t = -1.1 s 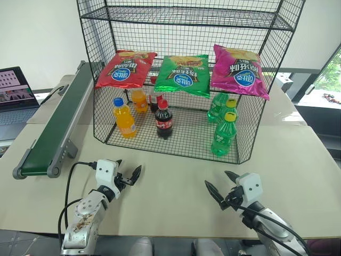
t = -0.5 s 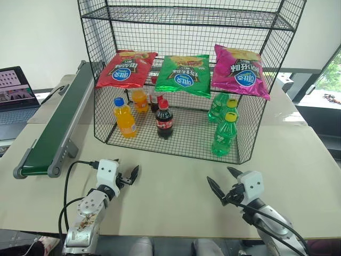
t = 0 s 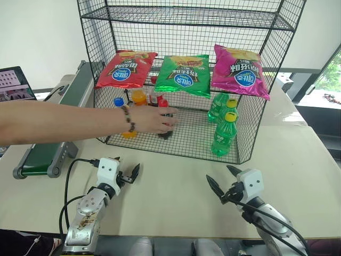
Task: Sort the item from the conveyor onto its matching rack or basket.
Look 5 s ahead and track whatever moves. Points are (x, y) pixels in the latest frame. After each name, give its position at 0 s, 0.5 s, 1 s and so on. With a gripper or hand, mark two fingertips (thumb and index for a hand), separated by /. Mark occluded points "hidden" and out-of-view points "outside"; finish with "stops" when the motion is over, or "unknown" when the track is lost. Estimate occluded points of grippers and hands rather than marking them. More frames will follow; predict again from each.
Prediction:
cola bottle with red cap: (164, 121) (113, 78) (71, 51) (68, 61) (65, 72) (58, 84) (46, 100) (31, 121) (62, 126) (92, 132) (132, 131)
left gripper: (119, 157)/(140, 163) (120, 157)/(140, 164) (104, 155)/(126, 160) (62, 148)/(91, 149) (19, 142)/(56, 137) (0, 146)/(21, 138) (0, 143)/(31, 137) (1, 137)/(31, 130) (40, 134)/(70, 131) (79, 131)/(108, 131) (124, 124)/(149, 127)
right gripper: (206, 174)/(226, 165) (205, 174)/(226, 164) (198, 170)/(217, 158) (181, 162)/(196, 145) (164, 155)/(176, 132) (144, 147)/(152, 121) (137, 149)/(142, 119) (138, 149)/(143, 119) (151, 152)/(159, 125) (163, 155)/(176, 132) (175, 152)/(192, 134)
human hand: (161, 109)/(178, 110) (106, 67)/(119, 67) (64, 35)/(76, 34) outside outside outside outside outside outside outside outside

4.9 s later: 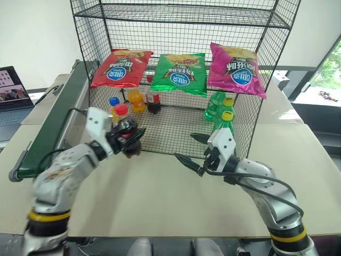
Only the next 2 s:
cola bottle with red cap: (128, 132) (150, 125) (163, 121) stops
left gripper: (119, 125)/(145, 128) (143, 119)/(165, 121) (157, 114)/(176, 116) (146, 126)/(162, 138) (123, 143)/(143, 150)
right gripper: (174, 154)/(190, 135) (178, 146)/(198, 131) (181, 140)/(202, 128) (178, 142)/(199, 130) (183, 151)/(203, 140)

